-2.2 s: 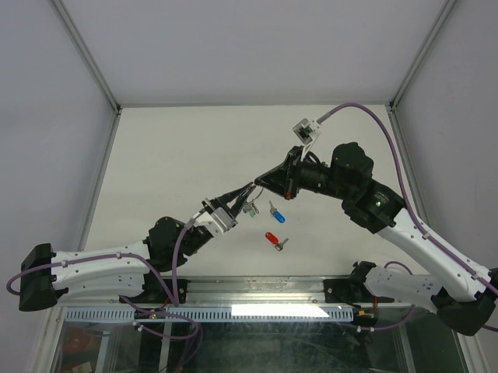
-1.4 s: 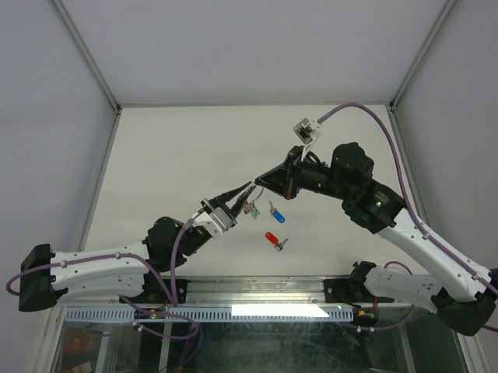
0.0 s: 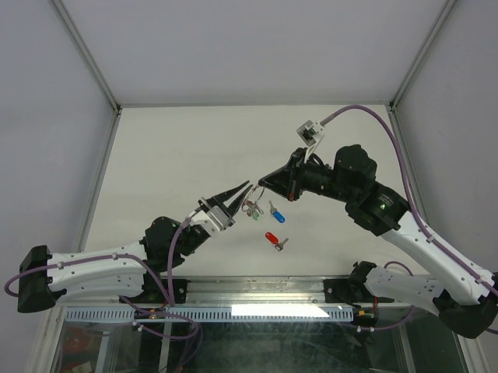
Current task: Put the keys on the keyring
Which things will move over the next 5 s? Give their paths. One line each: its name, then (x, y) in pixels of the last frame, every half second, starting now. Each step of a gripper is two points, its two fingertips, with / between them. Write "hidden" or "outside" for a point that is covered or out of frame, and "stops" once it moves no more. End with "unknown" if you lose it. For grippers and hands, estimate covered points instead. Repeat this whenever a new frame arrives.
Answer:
metal wire keyring: (254, 195) (257, 194) (260, 192) (263, 191) (267, 189) (270, 188) (273, 186) (276, 185) (279, 183) (275, 184) (271, 184)
green-tagged key: (253, 213) (256, 210) (259, 208) (262, 206) (265, 203) (268, 201) (272, 198) (275, 196) (278, 194) (273, 197) (269, 200)
robot's left gripper: (250, 181)/(253, 184) (226, 153)/(244, 168) (216, 124)/(243, 130) (227, 119)/(249, 116) (224, 117)/(245, 114) (222, 118)/(243, 115) (218, 118)/(241, 114) (219, 147)/(245, 154) (223, 161)/(251, 168) (233, 160)/(255, 178) (258, 175)/(268, 192)
robot's right gripper: (259, 180)/(259, 180) (267, 179)/(267, 179) (271, 178)/(271, 178) (272, 178)/(272, 178) (272, 178)/(272, 178) (272, 178)/(272, 178) (272, 178)/(272, 178) (276, 177)/(276, 177) (284, 170)/(284, 170) (278, 170)/(278, 170) (273, 169)/(273, 169)

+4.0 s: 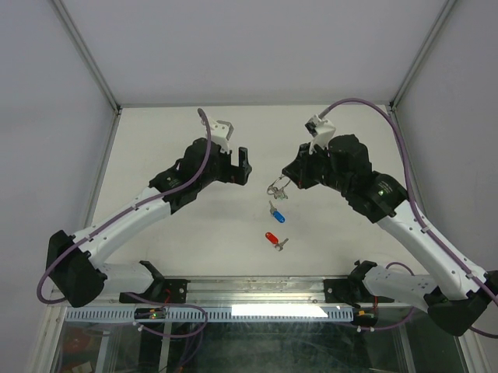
metal wire keyring: (279, 183) (275, 184) (271, 184) (267, 185) (265, 185) stops
green-tagged key: (278, 194) (273, 197) (269, 200) (264, 203) (262, 203) (262, 202) (261, 201) (261, 201) (261, 200) stops
robot's left gripper: (224, 161)/(251, 168) (233, 160)/(255, 177) (258, 175)/(267, 192) (264, 175)/(269, 185) (266, 173)/(269, 179) (266, 171)/(270, 177) (267, 171)/(271, 178) (269, 173)/(270, 175) (268, 170)/(269, 172) stops
robot's right gripper: (284, 170)/(284, 170) (278, 170)/(278, 170) (273, 169)/(273, 169) (269, 168)/(269, 168) stops

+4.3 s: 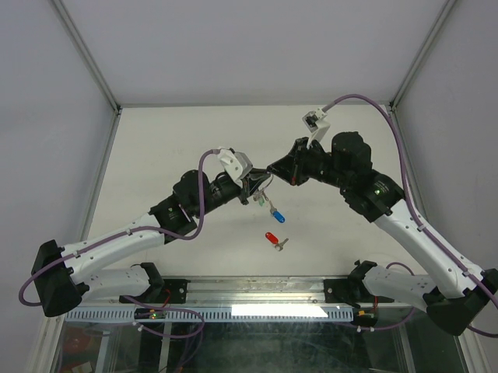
robot's left gripper: (267, 170)/(268, 172) (265, 170)/(267, 172) (265, 171)/(266, 173) (264, 170)/(266, 171) (257, 162)/(258, 163) (259, 164)/(261, 165) (265, 170)/(266, 171) (267, 172)/(268, 174) stops

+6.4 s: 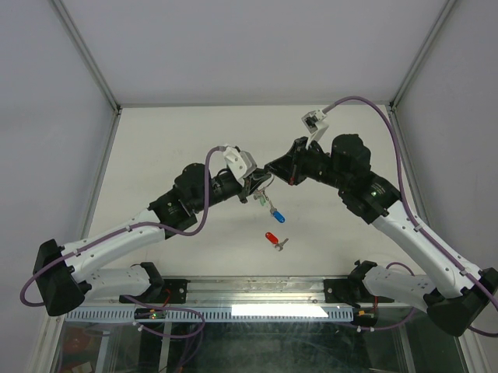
robot's left gripper: (269, 171)/(270, 173) (267, 170)/(269, 172) (267, 168)/(268, 170) (267, 168)/(268, 170) (267, 169)/(268, 170) (264, 167)/(265, 168) (262, 166)/(263, 168) (264, 168)/(265, 170) (267, 172)/(269, 174) (260, 166)/(269, 179) (257, 171)/(263, 179)

